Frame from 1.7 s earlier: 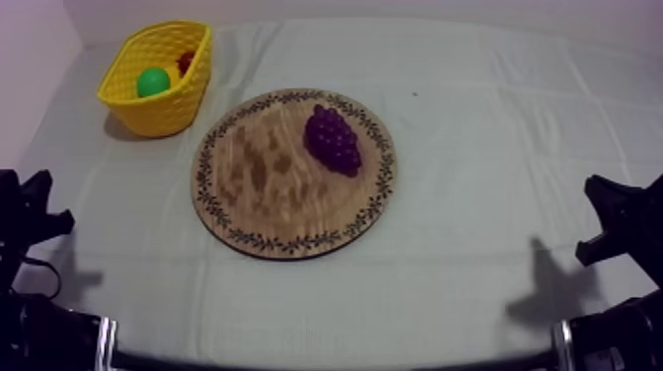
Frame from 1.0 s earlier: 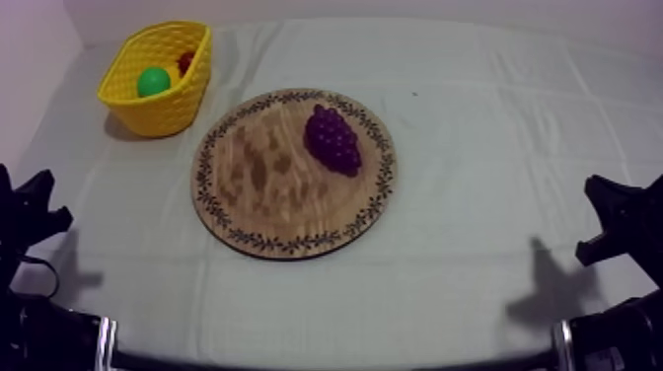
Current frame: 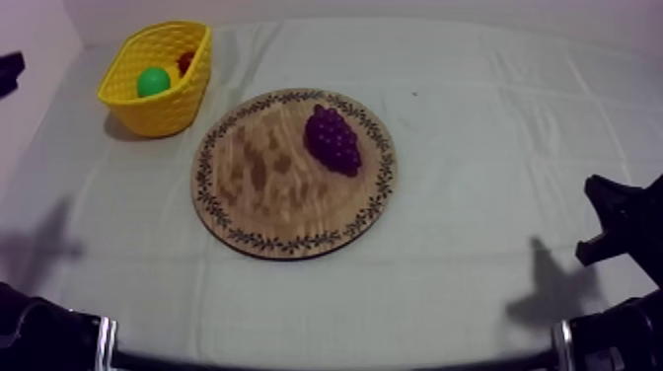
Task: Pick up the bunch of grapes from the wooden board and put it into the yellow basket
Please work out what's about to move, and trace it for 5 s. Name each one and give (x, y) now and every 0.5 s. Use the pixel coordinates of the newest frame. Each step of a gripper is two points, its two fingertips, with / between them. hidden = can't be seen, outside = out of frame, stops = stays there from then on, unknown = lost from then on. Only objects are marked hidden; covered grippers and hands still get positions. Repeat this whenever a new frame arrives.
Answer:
robot's left gripper: (25, 67)/(25, 67) outside outside outside outside (246, 4)/outside (230, 30)/(318, 22) (243, 78)/(325, 73) (262, 128)/(337, 126) (284, 143)/(353, 143) (296, 148)/(361, 148)

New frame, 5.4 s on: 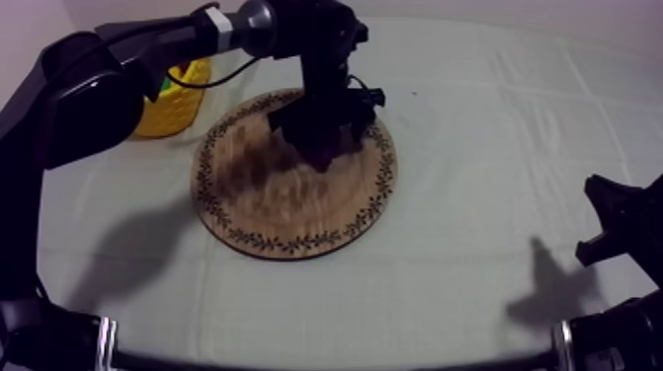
purple bunch of grapes: (320, 138) (322, 137) (321, 136) (316, 110) (239, 77) (137, 16) (128, 9) (149, 45) (156, 62) (162, 79) (168, 92)
robot's left gripper: (301, 143)/(357, 143) (296, 133)/(349, 132) (300, 134)/(344, 135) (296, 116)/(340, 116) (228, 79)/(277, 79) (126, 20)/(172, 14) (116, 11)/(156, 5) (141, 47)/(178, 45) (142, 54)/(178, 52) (121, 44)/(175, 37) (89, 15)/(129, 6)

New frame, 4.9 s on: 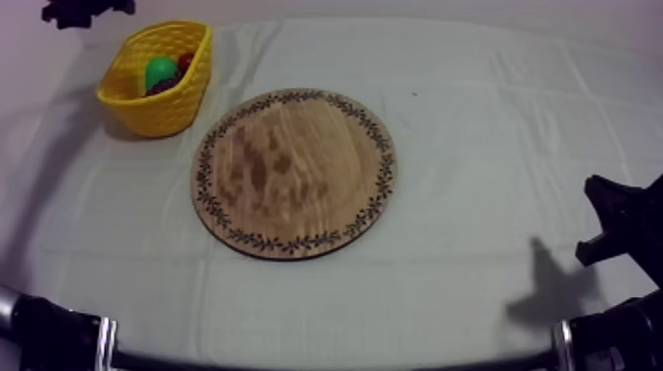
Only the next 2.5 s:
robot's left gripper: (94, 22)/(143, 14) outside (16, 55)/(16, 54) (39, 157)/(39, 157) (40, 166)/(40, 166) (39, 168)/(39, 168)

